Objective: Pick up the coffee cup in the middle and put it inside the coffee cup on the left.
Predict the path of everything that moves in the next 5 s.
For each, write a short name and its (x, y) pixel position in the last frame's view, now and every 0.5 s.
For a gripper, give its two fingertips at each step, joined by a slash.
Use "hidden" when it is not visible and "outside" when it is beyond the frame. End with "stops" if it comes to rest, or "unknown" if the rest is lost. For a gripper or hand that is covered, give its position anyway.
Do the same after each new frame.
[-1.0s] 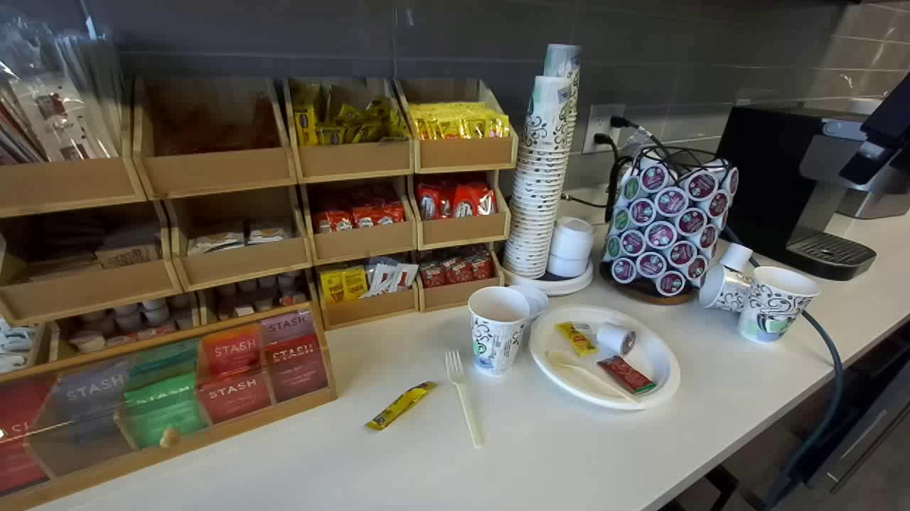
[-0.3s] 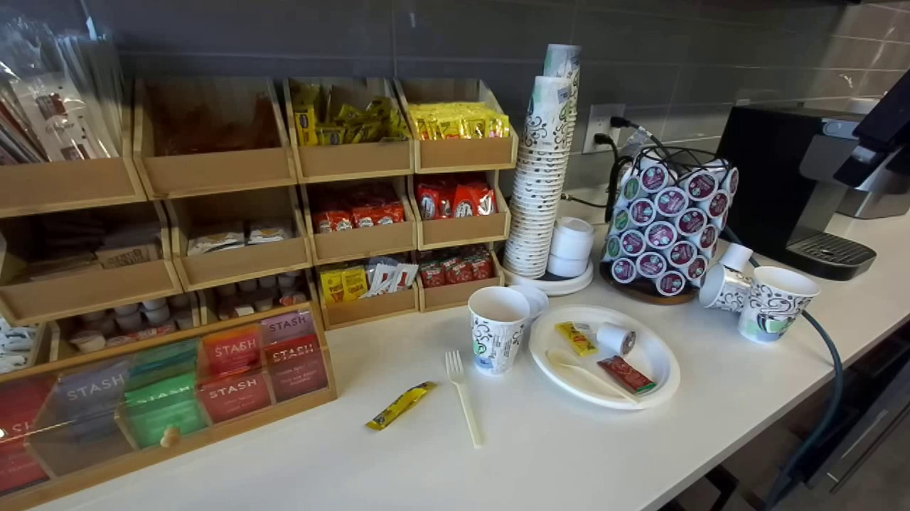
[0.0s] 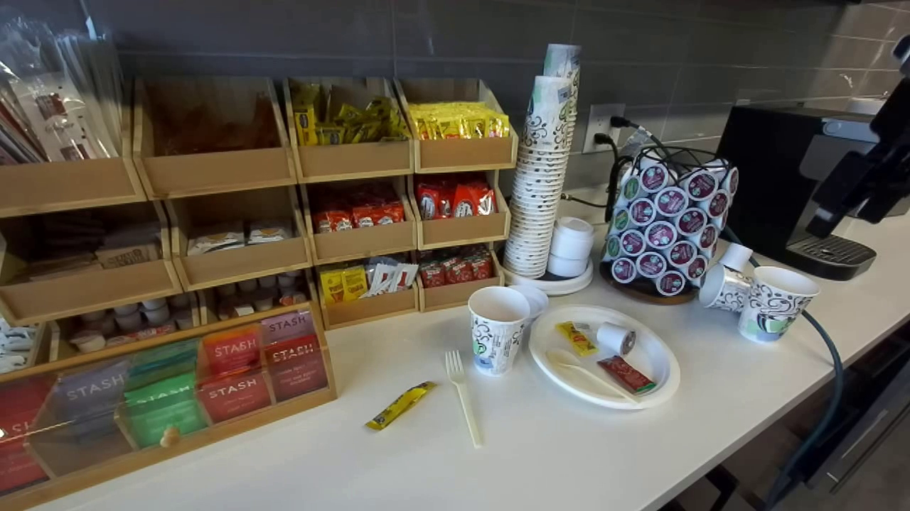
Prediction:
patterned paper coffee cup: (775, 304) (775, 304) (775, 304) (775, 304) (778, 303) (784, 302) (779, 296) (741, 278) (702, 259) (638, 243) (522, 230)
gripper: (866, 220)/(818, 235) (841, 277)/(796, 290) (828, 273)/(783, 285) (794, 277)/(759, 286) (771, 284)/(748, 290) (759, 282)/(758, 282) (778, 271)/(777, 271) (789, 249)/(788, 249) (760, 244)/(760, 244) (647, 214)/(646, 215) (528, 215)/(528, 217)

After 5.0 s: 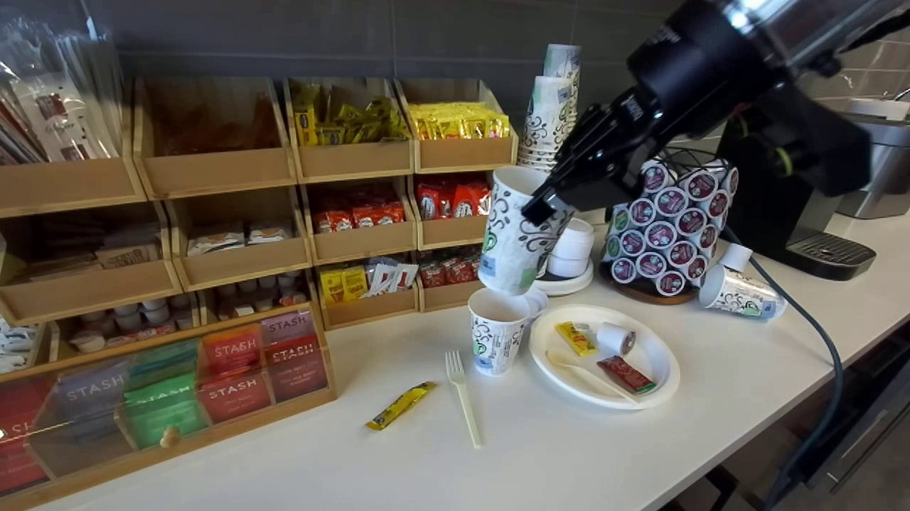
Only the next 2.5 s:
patterned paper coffee cup: (522, 230) (490, 251) (505, 265) (504, 275) (503, 285) (502, 294)
gripper: (528, 215)/(528, 217) (490, 241)/(490, 242) (505, 255)/(505, 257) (507, 260)/(507, 261) (509, 268)/(509, 269) (505, 265)/(506, 275)

